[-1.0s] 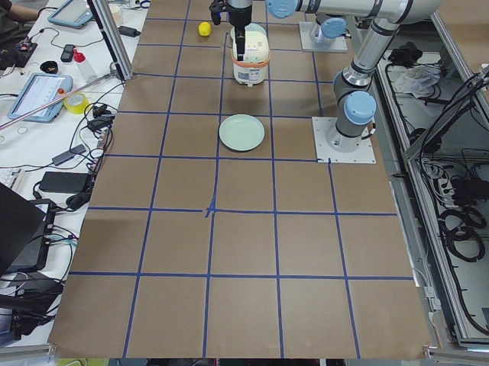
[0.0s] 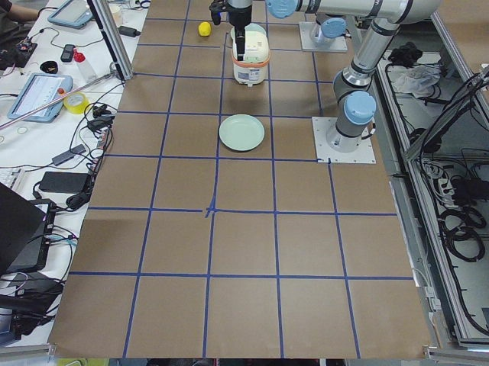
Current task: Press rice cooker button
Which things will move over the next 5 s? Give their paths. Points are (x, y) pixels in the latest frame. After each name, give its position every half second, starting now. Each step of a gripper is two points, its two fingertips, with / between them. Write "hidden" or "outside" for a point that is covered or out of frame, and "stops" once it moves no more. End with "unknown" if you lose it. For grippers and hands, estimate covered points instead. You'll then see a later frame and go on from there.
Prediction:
white rice cooker lid: (251, 47) (251, 47) (251, 47) (251, 47) (251, 47) (251, 47) (251, 46) (251, 45) (251, 43) (252, 40) (253, 37)
right gripper: (244, 18)/(244, 16) (244, 18)/(244, 17) (244, 21)/(244, 19) (245, 25)/(245, 24) (245, 29)/(245, 28) (246, 34)/(246, 32) (246, 37)/(246, 35) (246, 36)/(246, 35) (245, 36)/(245, 34) (245, 32)/(245, 31) (244, 26)/(244, 25)

